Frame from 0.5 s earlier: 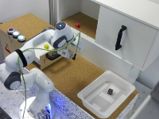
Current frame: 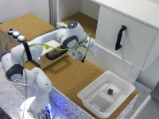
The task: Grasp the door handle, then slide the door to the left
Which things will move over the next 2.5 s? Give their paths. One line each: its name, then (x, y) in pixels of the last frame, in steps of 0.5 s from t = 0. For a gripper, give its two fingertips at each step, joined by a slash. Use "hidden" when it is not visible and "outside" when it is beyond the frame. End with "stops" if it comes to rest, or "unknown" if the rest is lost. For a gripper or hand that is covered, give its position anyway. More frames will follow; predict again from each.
gripper: (94, 53)/(87, 48) (110, 51)/(102, 47) (118, 49)/(109, 44) (121, 45)/(112, 41) (124, 43)/(115, 39) (125, 43)/(115, 39)

